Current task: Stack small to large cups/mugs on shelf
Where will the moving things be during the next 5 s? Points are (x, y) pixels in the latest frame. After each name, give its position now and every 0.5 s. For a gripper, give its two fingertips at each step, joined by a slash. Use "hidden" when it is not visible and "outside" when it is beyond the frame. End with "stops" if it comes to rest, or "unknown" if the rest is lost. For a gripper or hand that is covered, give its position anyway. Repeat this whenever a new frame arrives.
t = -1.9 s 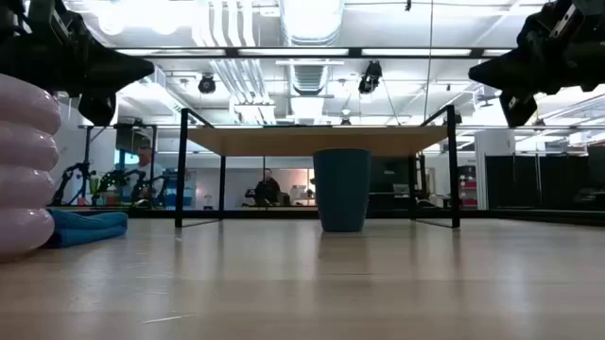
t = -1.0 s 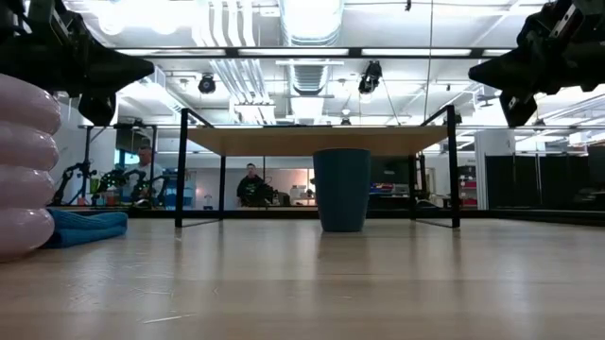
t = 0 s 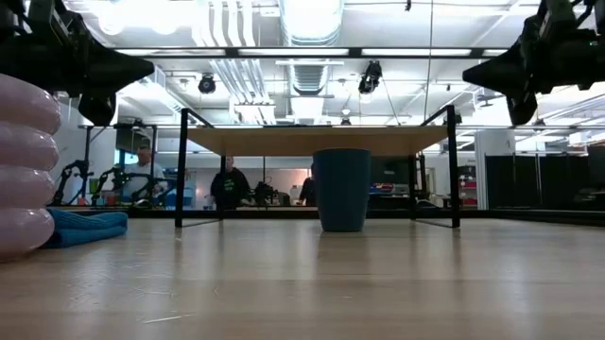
dark teal cup: (341, 189) (341, 189) (341, 189) (341, 189) (341, 189) (341, 189) (341, 189) (342, 189) (316, 154) (283, 50) (287, 48)
robot's left gripper: (149, 65)/(149, 65) (148, 27)/(148, 27) outside outside outside outside outside outside outside outside outside
robot's right gripper: (461, 80)/(461, 80) (460, 40)/(460, 40) (423, 10)/(423, 10) (373, 32)/(373, 32) (362, 63)/(361, 65) (331, 109)/(331, 112) (329, 144)/(331, 145) (330, 161)/(332, 161) (318, 127)/(318, 127) (276, 8)/(276, 8) (296, 15)/(296, 15)

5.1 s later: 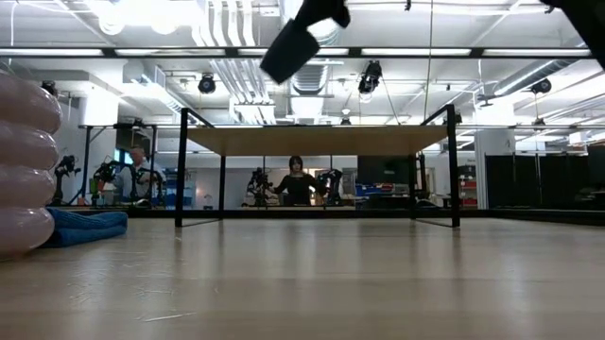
dark teal cup: (289, 53) (272, 73) (262, 72) (252, 71) (254, 82) (252, 97) (250, 98) stops
robot's left gripper: outside outside (218, 46)/(222, 44) (224, 77)/(228, 75) (232, 92)/(236, 89) (225, 98)/(229, 96) (224, 94)/(228, 92) (221, 78)/(225, 76) (214, 64)/(217, 62) (179, 27)/(180, 19) (23, 30)/(14, 16)
robot's right gripper: (294, 28)/(294, 28) (277, 50)/(277, 50) (264, 51)/(264, 51) (261, 45)/(261, 45) (249, 47)/(249, 47) (244, 68)/(244, 68) (241, 75)/(241, 75) (236, 70)/(239, 74) (239, 41)/(242, 47) outside outside

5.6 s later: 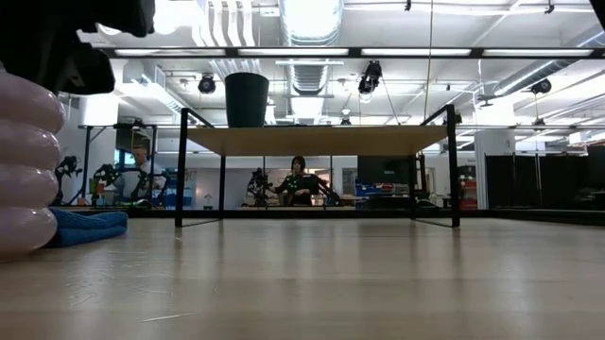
pink ribbed mug: (20, 165) (42, 163) (49, 147) (45, 123) (191, 123) (258, 172) (287, 178) (295, 179) stops
robot's left gripper: (30, 87)/(22, 75) (51, 106)/(45, 97) (44, 116)/(38, 109) (65, 106)/(65, 105) (205, 107)/(205, 106) (273, 149)/(273, 148) (292, 151)/(292, 151) (298, 150)/(297, 150) (311, 111)/(312, 108) (258, 24)/(259, 17) outside
robot's right gripper: outside outside outside outside outside outside outside outside outside outside (292, 40)/(295, 47)

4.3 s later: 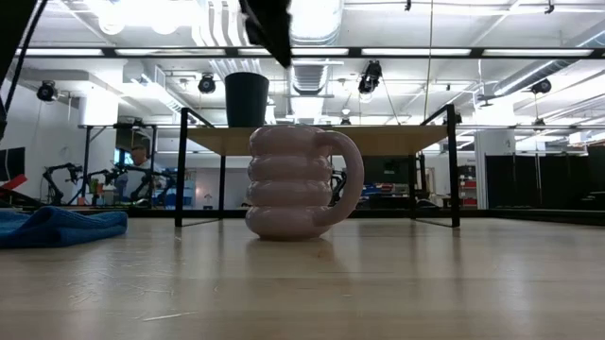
pink ribbed mug: (298, 182) (298, 182) (298, 182) (299, 182) (303, 182) (302, 177) (338, 93) (343, 50) (335, 70) (324, 83) (323, 96)
robot's left gripper: (289, 58)/(291, 52) outside outside outside outside outside outside outside outside stops
robot's right gripper: outside outside (281, 102)/(285, 106) (266, 112)/(271, 117) (272, 138)/(278, 141) (280, 151)/(282, 152) (321, 65)/(322, 66) (332, 13)/(333, 14) (324, 54)/(325, 54) (318, 60)/(319, 61) (316, 81)/(317, 83)

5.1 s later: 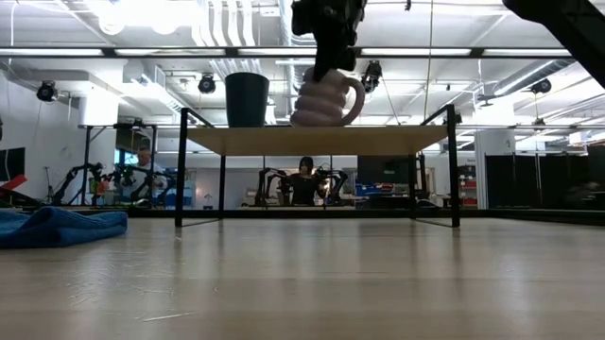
robot's right gripper: (316, 82)/(316, 83) (314, 80)/(316, 84) (310, 82)/(312, 86) (309, 59)/(311, 64) outside outside outside outside outside outside outside

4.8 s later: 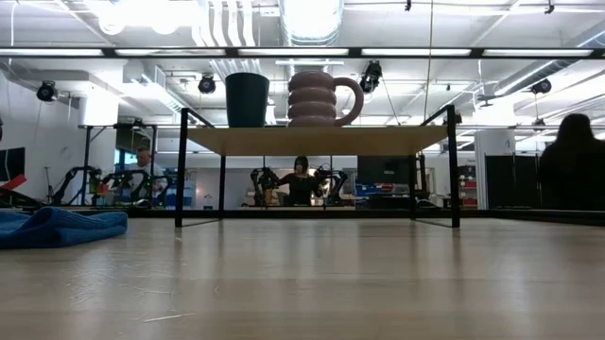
translucent purple tumbler: hidden hidden (382, 11) (380, 11) (390, 10) (396, 10) (394, 12) (391, 12) (401, 33) (411, 51) (416, 55)
robot's left gripper: outside outside outside outside outside outside outside outside outside outside (330, 5)/outside
robot's right gripper: outside outside outside outside outside outside outside outside (425, 8)/(425, 8) (427, 17)/(427, 17) (428, 19)/(428, 19)

